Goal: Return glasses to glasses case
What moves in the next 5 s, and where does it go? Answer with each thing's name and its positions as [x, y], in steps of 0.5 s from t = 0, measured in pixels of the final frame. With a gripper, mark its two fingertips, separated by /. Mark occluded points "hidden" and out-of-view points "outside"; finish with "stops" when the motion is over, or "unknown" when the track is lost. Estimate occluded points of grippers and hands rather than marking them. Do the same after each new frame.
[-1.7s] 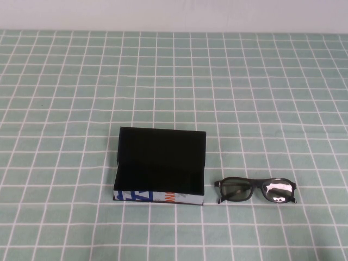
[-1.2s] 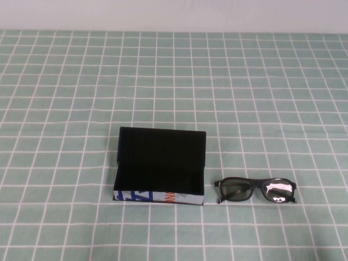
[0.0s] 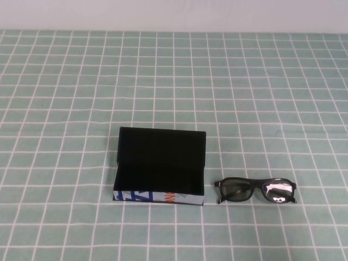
robot's left gripper: outside outside outside outside [61, 132]/[61, 132] [114, 178]/[114, 178] [117, 175]/[117, 175] [118, 177]/[118, 177] [118, 180]/[118, 180] stops
robot's right gripper: outside outside outside outside [297, 91]/[297, 91] [250, 120]/[250, 120] [261, 160]/[264, 153] [257, 177]/[260, 165] [254, 181]/[257, 169] [253, 181]/[256, 168] [249, 189]/[252, 178]

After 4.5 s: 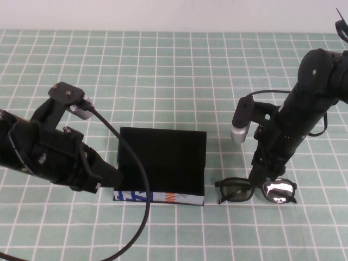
black sunglasses: [256, 190] [256, 190] [259, 187] [245, 149] [192, 152] [171, 166] [160, 181] [160, 183] stops
robot's left gripper: [118, 181]/[118, 181] [118, 181]/[118, 181] [119, 181]/[119, 181] [104, 160]/[104, 160] [67, 146]/[67, 146] [67, 150]/[67, 150] [67, 150]/[67, 150] [67, 151]/[67, 151] [106, 207]/[106, 207] [146, 215]/[146, 215] [145, 205]/[145, 205]
robot's right gripper: [253, 181]/[256, 168] [249, 189]/[252, 178] [252, 185]/[252, 184] [240, 142]/[240, 141] [187, 144]/[187, 144] [152, 172]/[152, 171] [155, 177]/[155, 176] [157, 180]/[158, 171] [154, 105]/[155, 104] [167, 101]/[167, 101] [177, 115]/[177, 115]

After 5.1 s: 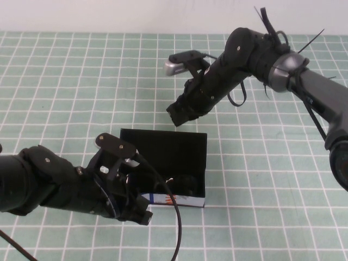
black glasses case: [161, 167] [161, 170] [161, 171] [161, 169] [162, 171] [161, 170] [160, 175] [159, 183] stops
robot's left gripper: [145, 205]/[145, 205] [144, 202]/[144, 202] [143, 210]/[143, 210] [143, 210]/[143, 210] [144, 211]/[144, 211] [144, 211]/[144, 211] [143, 210]/[143, 210] [143, 210]/[143, 210] [144, 212]/[144, 212] [147, 184]/[147, 184] [90, 116]/[90, 116]
robot's right gripper: [176, 121]/[176, 121] [168, 135]/[168, 135] [160, 123]/[160, 123] [160, 132]/[160, 132] [170, 128]/[170, 128] [159, 134]/[159, 134] [167, 157]/[167, 157] [157, 172]/[157, 172] [166, 174]/[166, 174] [159, 151]/[159, 151] [165, 13]/[165, 13]

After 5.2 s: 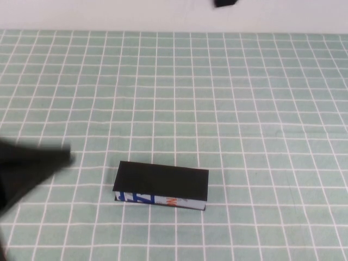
robot's left gripper: [69, 160]/[69, 160] [24, 186]/[24, 186] [30, 131]/[30, 131] [40, 113]/[40, 113] [40, 113]/[40, 113] [40, 113]/[40, 113] [18, 116]/[18, 116] outside outside stops
robot's right gripper: outside [270, 0]/[270, 0] outside outside outside outside outside outside outside outside outside

